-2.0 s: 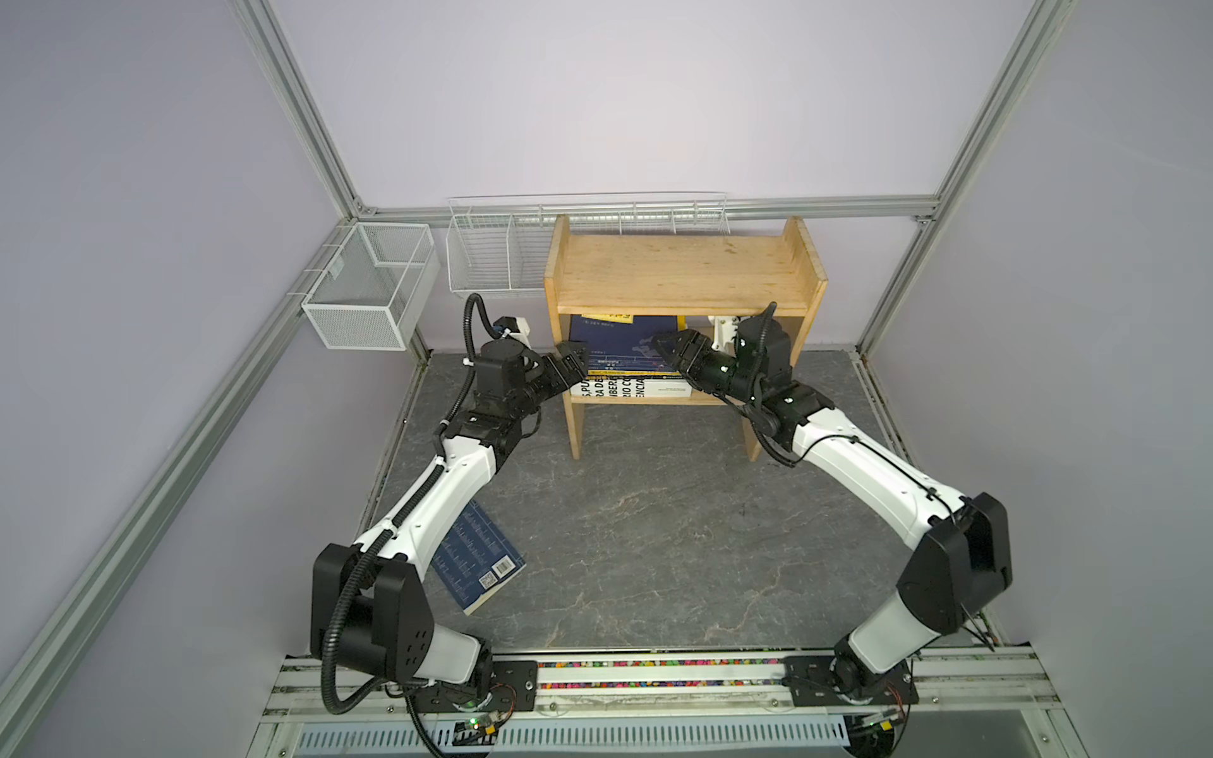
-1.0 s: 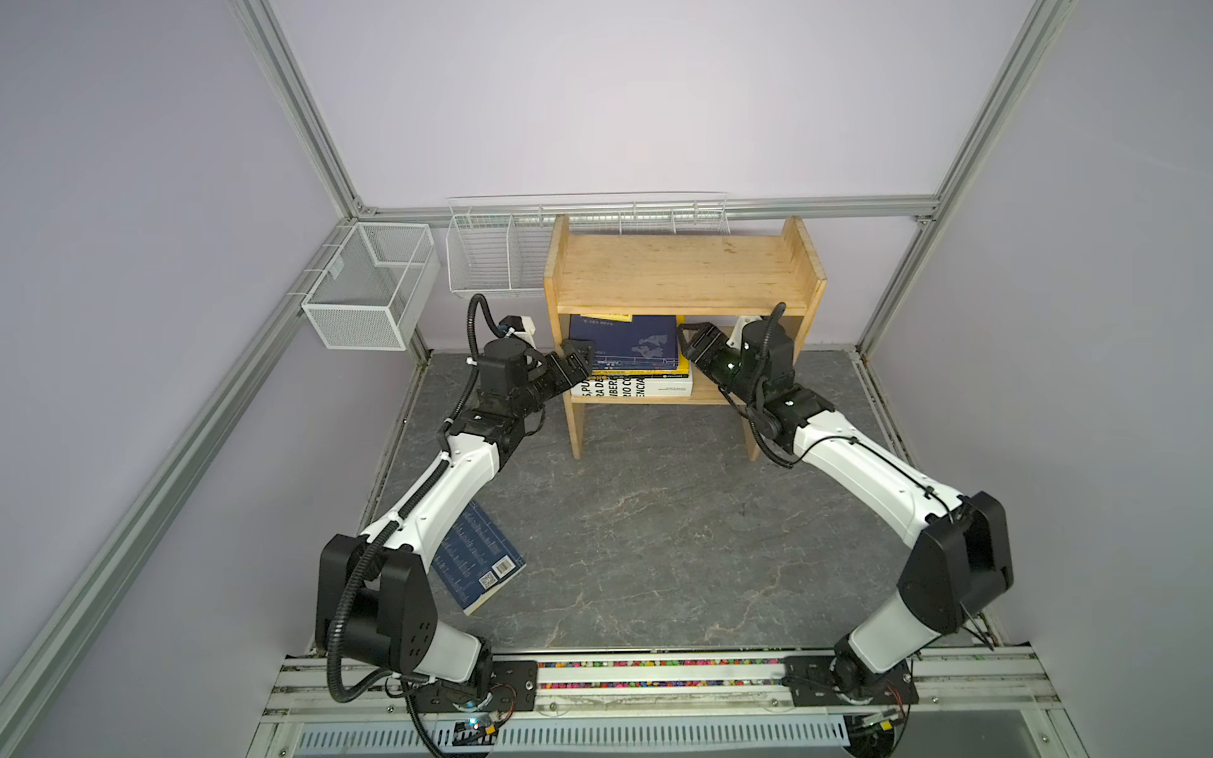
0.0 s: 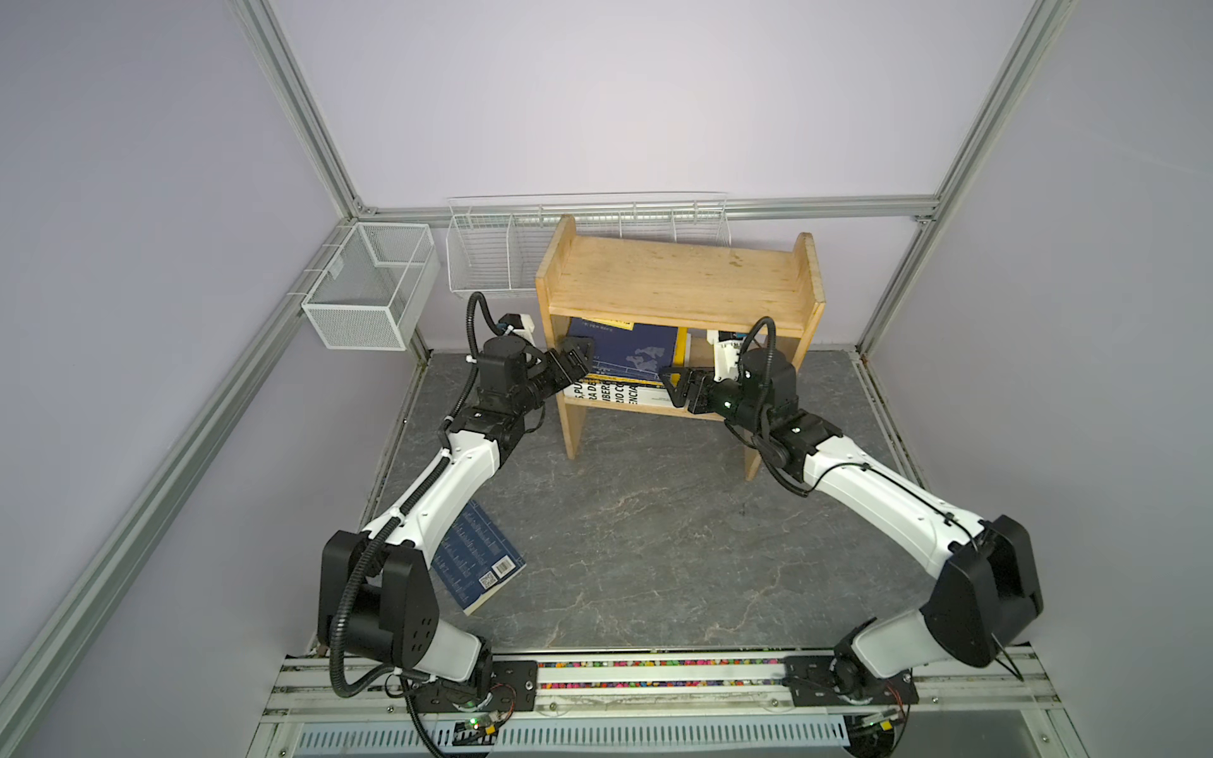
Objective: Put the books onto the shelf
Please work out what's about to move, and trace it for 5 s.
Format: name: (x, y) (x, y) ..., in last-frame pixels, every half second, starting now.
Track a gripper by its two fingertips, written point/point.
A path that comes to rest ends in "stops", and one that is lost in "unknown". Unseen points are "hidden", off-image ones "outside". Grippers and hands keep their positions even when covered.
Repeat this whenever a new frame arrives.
robot's left gripper: (560, 363)/(593, 343) (564, 364)/(597, 344) (559, 362)/(591, 341) (568, 363)/(600, 342) (573, 363)/(605, 344) (574, 353)/(602, 338) (570, 346)/(599, 335) (532, 378)/(572, 369) (476, 490)/(508, 455) (533, 462)/(566, 440) (555, 440)/(583, 421)
robot's right gripper: (661, 370)/(690, 370) (670, 355)/(702, 362) (657, 373)/(693, 370) (678, 354)/(708, 368) (702, 340)/(716, 367) (700, 352)/(712, 380) (687, 360)/(690, 394) (709, 442)/(716, 444) (738, 457)/(788, 455) (786, 442)/(841, 449) (777, 404)/(801, 408)

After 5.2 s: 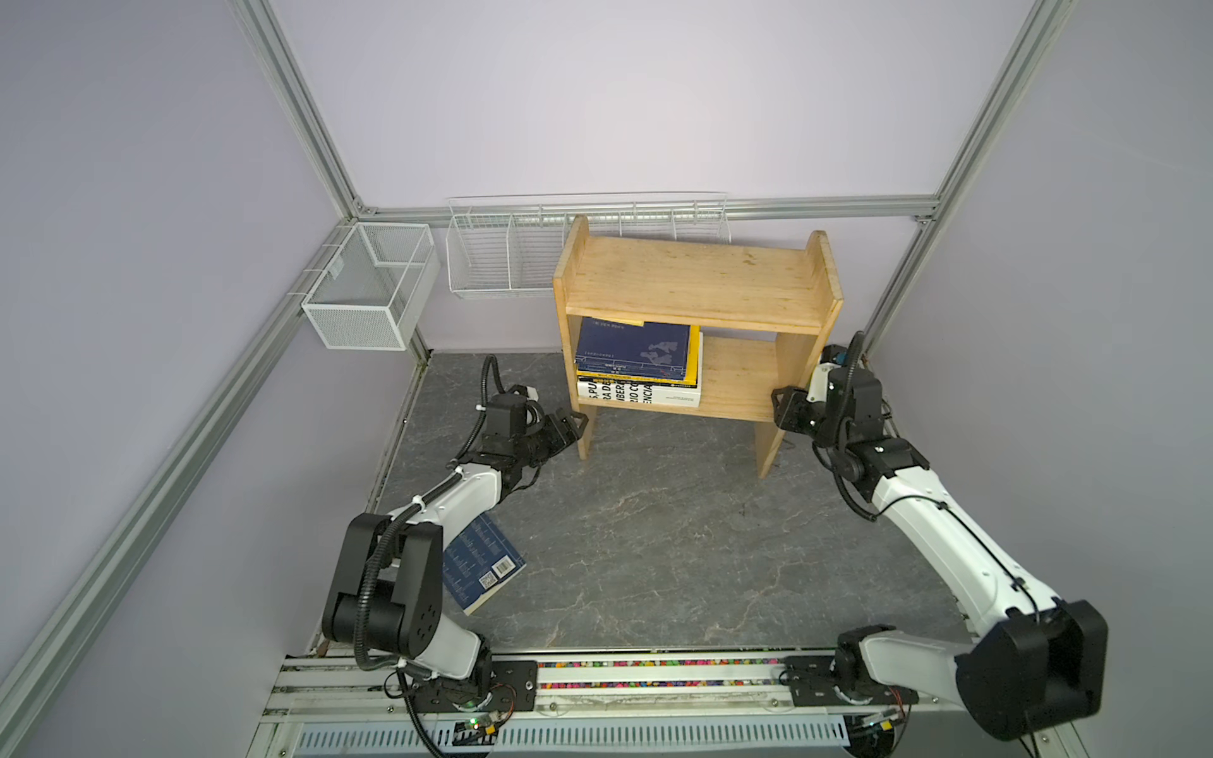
blue book with dragon cover: (476, 555) (476, 555) (476, 555) (476, 555) (476, 555) (486, 556) (512, 557) (553, 565) (570, 568) (570, 568) (575, 553)
wooden shelf: (694, 328) (679, 320) (666, 318) stops
navy book with yellow label: (633, 341) (620, 334) (610, 332) stops
yellow book: (639, 352) (625, 345) stops
robot's left gripper: (561, 437)/(586, 418) (554, 433)/(581, 413) (511, 427)/(540, 403) (441, 514)/(467, 470) (423, 571)/(443, 519) (428, 535)/(451, 491) (467, 536)/(496, 496) (530, 541)/(556, 504) (532, 543)/(560, 505) (526, 547)/(559, 512) (541, 538)/(566, 502)
robot's right gripper: (772, 393)/(790, 397) (757, 371)/(774, 374) (741, 364)/(763, 368) (756, 355)/(800, 364) (685, 444)/(721, 445) (595, 471)/(628, 463) (563, 503)/(592, 497) (570, 519)/(598, 515) (599, 529)/(631, 524) (616, 563)/(649, 561) (582, 529)/(608, 540)

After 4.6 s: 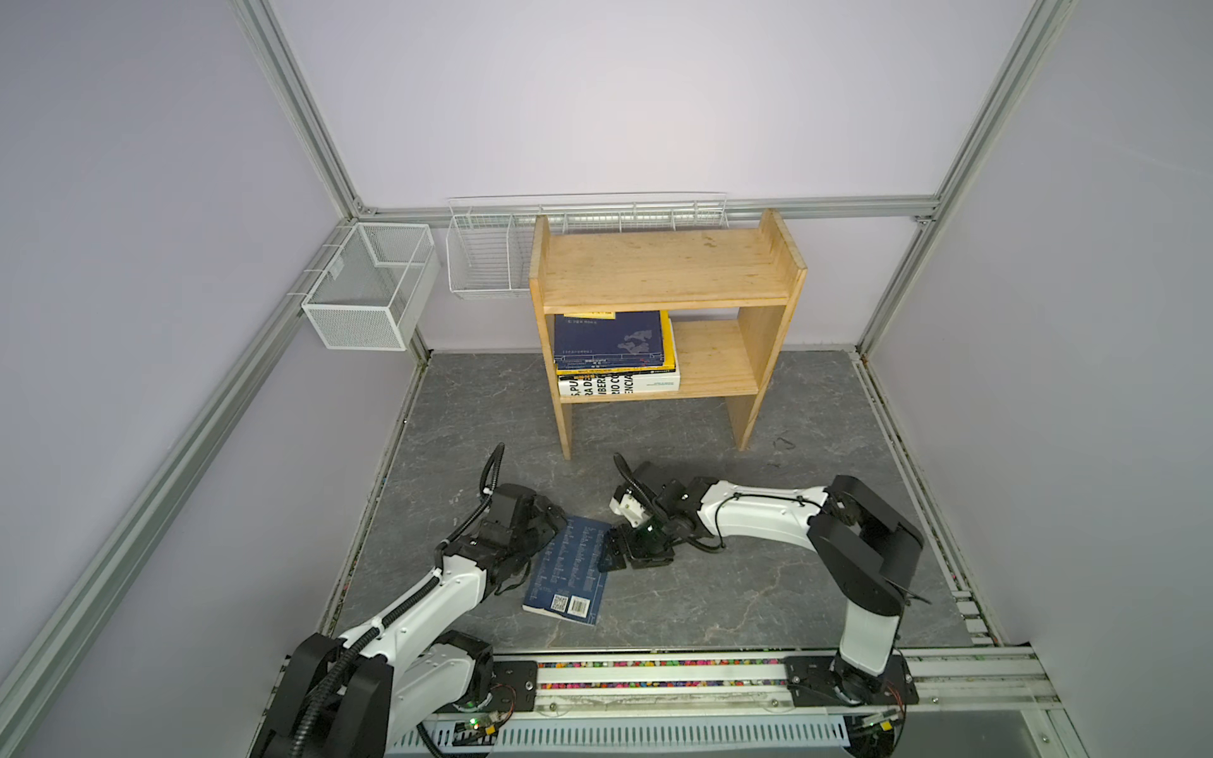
blue book with dragon cover: (570, 568) (576, 550) (589, 546) (602, 535) (623, 512) (622, 506) (629, 501) (610, 467) (611, 403) (627, 373) (630, 364)
robot's left gripper: (529, 546)/(562, 512) (540, 538)/(562, 501) (556, 533)/(576, 495) (554, 539)/(575, 500) (579, 499)/(597, 465) (598, 501)/(611, 470) (605, 496)/(607, 492) (587, 459)/(589, 456) (579, 379)/(582, 378) (599, 354)/(601, 354) (599, 349)/(599, 349)
robot's right gripper: (600, 569)/(633, 566) (580, 515)/(604, 528) (570, 516)/(585, 524) (603, 515)/(606, 516) (622, 490)/(626, 487) (615, 507)/(617, 503) (604, 522)/(611, 499) (649, 453)/(689, 418) (675, 408)/(689, 398) stops

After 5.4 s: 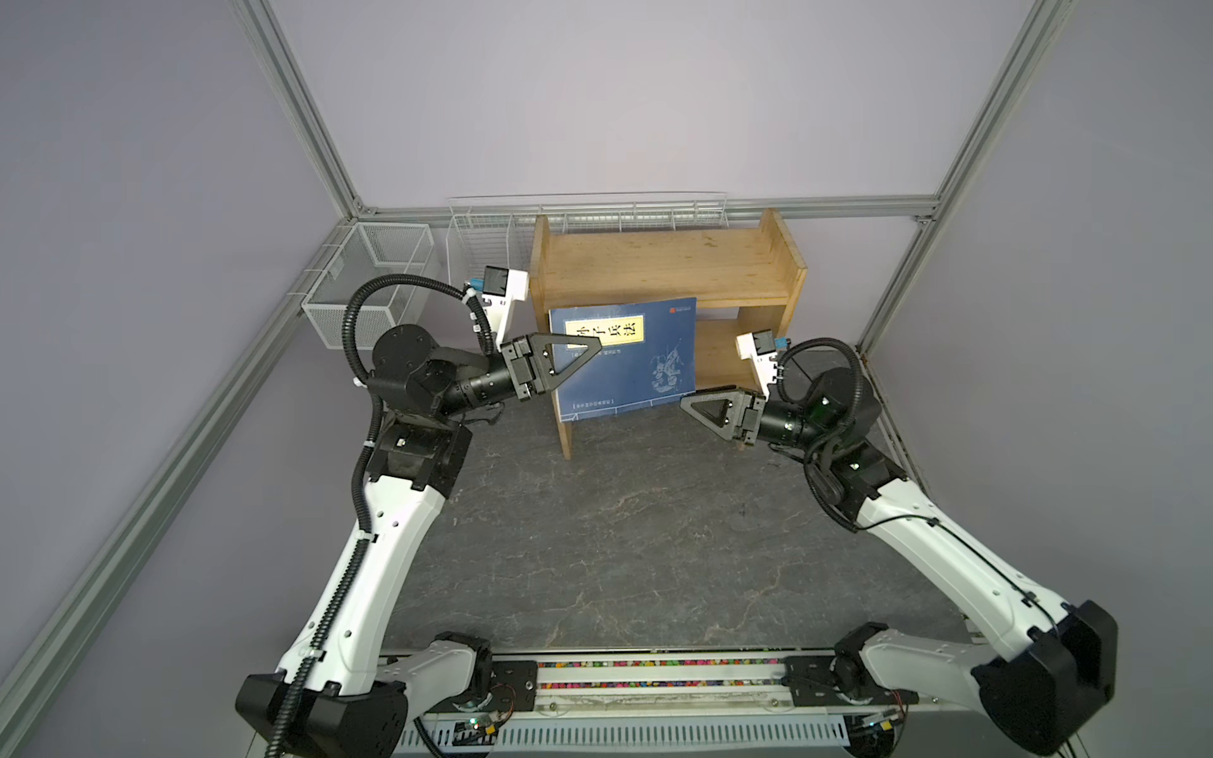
blue book with dragon cover: (624, 358) (629, 345) (633, 351) (638, 359) (635, 379) (631, 361) (624, 345) (616, 329) (611, 326) stops
robot's left gripper: (598, 345)/(599, 345) (602, 332)/(602, 333) (605, 336)/(605, 336) (602, 333)/(609, 331) (494, 339)/(543, 334) (480, 354)/(533, 344) (484, 367)/(536, 358) (498, 372)/(547, 363) (501, 378)/(546, 367) stops
robot's right gripper: (679, 401)/(680, 398) (679, 384)/(674, 382) (680, 378)/(676, 377) (683, 387)/(682, 387) (670, 406)/(670, 408) (670, 379)/(669, 381) (664, 355)/(665, 358) (653, 340)/(653, 342) (646, 342)/(647, 345) (643, 336)/(644, 338) (639, 335)/(640, 337)

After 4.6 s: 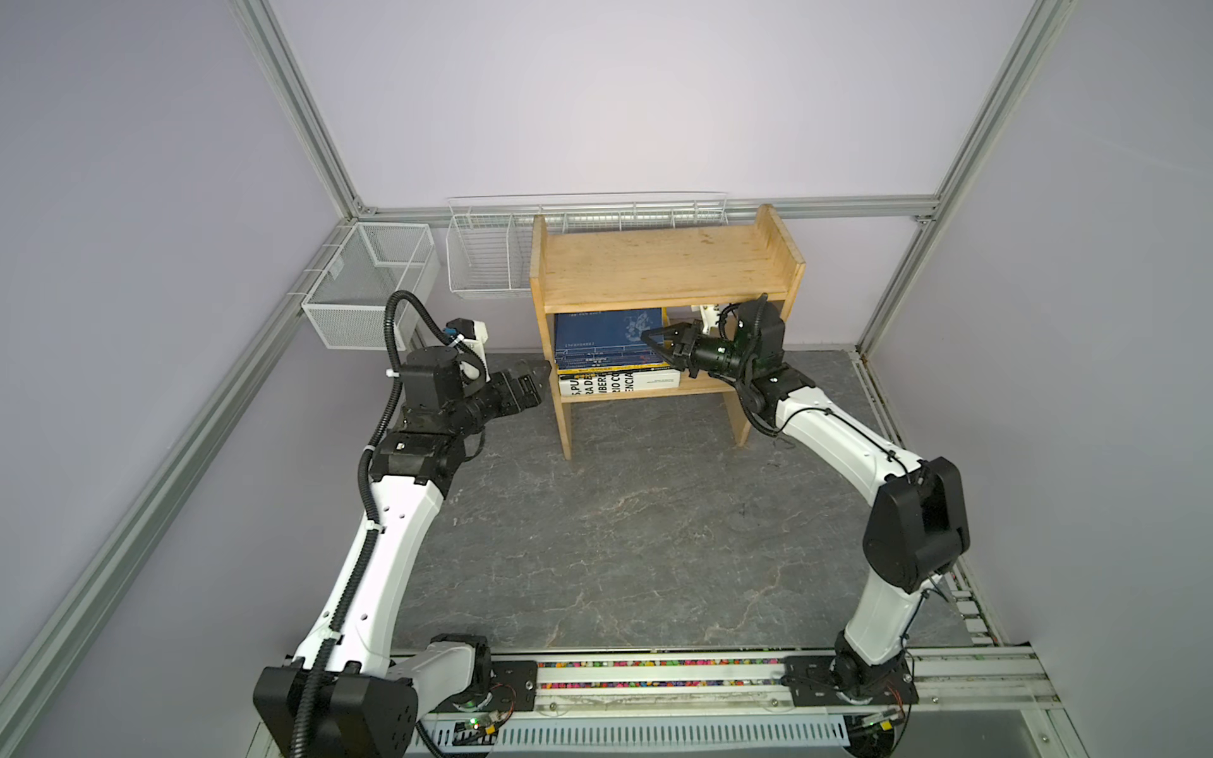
robot's left gripper: (504, 377)/(548, 365) (512, 376)/(554, 364) (513, 377)/(555, 364) (512, 378)/(554, 366) (515, 377)/(556, 365) (520, 378)/(559, 365) (525, 372)/(561, 357) (533, 366)/(573, 349) (525, 365)/(566, 347) (539, 349)/(576, 330) (543, 352)/(579, 329)

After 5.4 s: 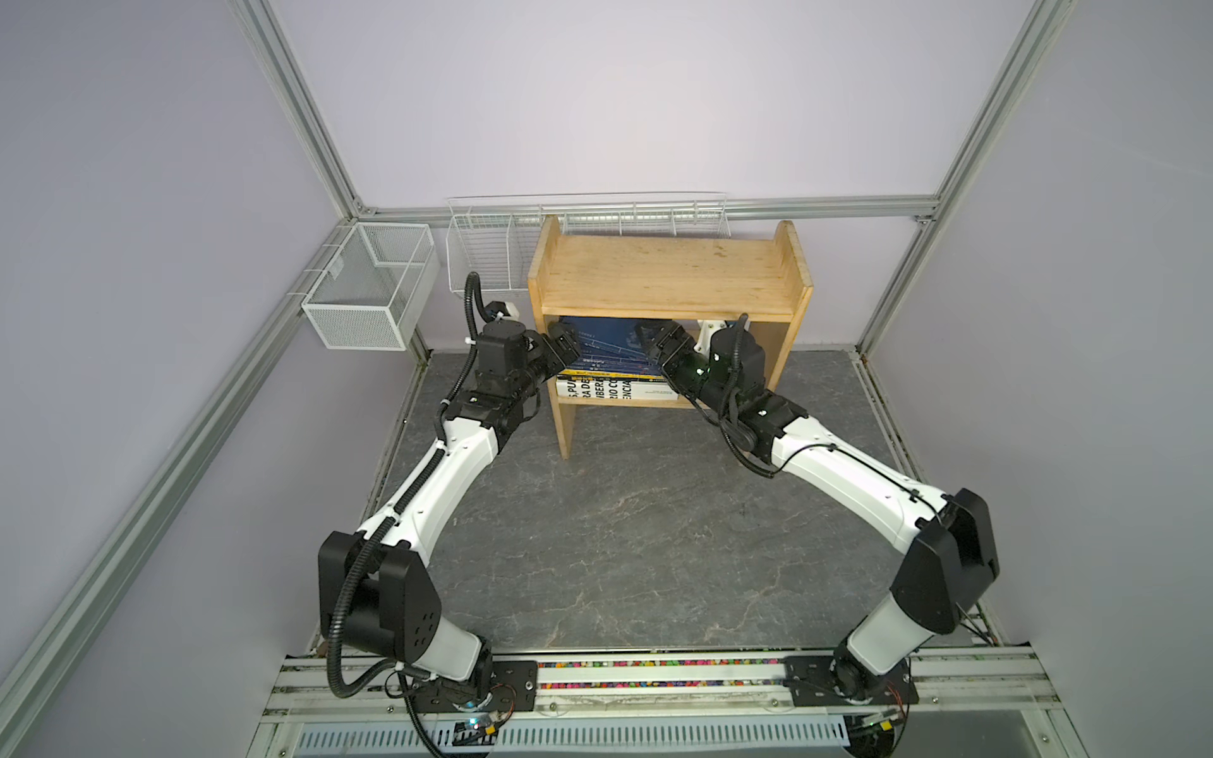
robot's left gripper: (538, 354)/(574, 330) (541, 365)/(576, 342) (538, 367)/(574, 344) (545, 357)/(581, 335) (548, 359)/(584, 339) (549, 360)/(585, 340) (549, 348)/(585, 326) (548, 355)/(582, 333) (542, 364)/(574, 344) (528, 379)/(559, 358) (515, 376)/(554, 356)
robot's right gripper: (642, 324)/(660, 348) (678, 320)/(702, 341) (702, 316)/(729, 337) (681, 316)/(704, 333) (677, 321)/(688, 328) (671, 325)/(680, 329) (669, 324)/(679, 329) (669, 324)/(679, 329) (668, 322)/(678, 327) (663, 318)/(680, 327) (675, 309)/(687, 330)

